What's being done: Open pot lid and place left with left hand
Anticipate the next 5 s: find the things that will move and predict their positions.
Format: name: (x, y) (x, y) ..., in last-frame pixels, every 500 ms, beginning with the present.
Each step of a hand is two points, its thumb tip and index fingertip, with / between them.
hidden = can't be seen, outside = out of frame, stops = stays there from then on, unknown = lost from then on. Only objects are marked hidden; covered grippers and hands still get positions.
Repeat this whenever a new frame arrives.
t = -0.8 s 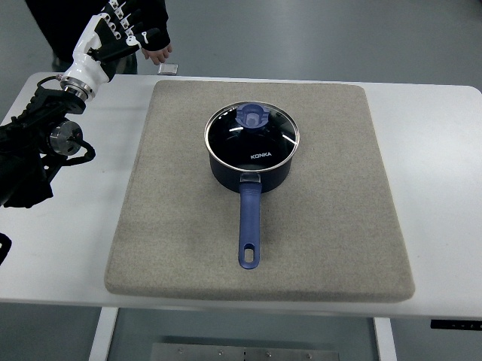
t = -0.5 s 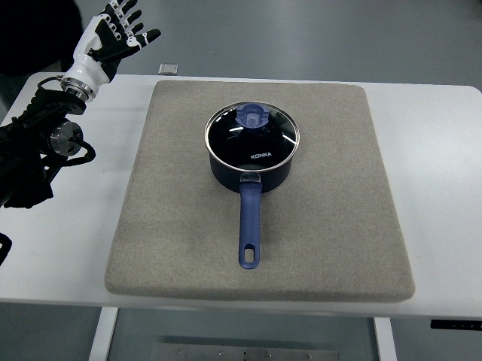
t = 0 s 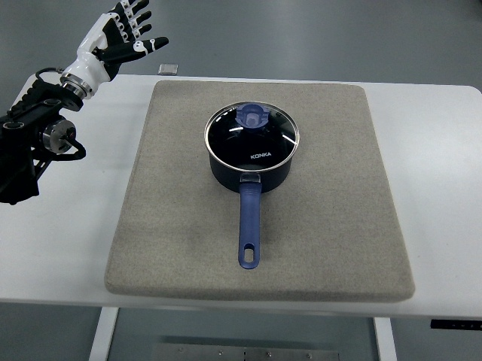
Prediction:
glass pot lid with blue knob: (252, 135) (252, 135) (252, 135) (252, 135) (251, 135) (251, 135) (250, 134) (248, 128) (218, 106) (182, 98) (161, 120)
left robot hand: (168, 41)/(143, 0) (200, 70)/(206, 2) (210, 97)/(245, 48) (221, 124)/(284, 93) (225, 126)/(280, 100) (230, 129)/(275, 107) (234, 131)/(271, 114) (232, 123)/(266, 107) (206, 102)/(233, 88) (173, 95)/(195, 83) (153, 118)/(173, 104)

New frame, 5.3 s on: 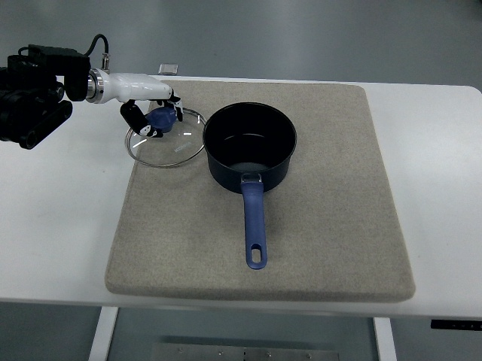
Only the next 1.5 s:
left robot hand: (160, 135)/(181, 120) (174, 107)/(191, 47) (164, 64)/(147, 7) (143, 38)/(112, 0)

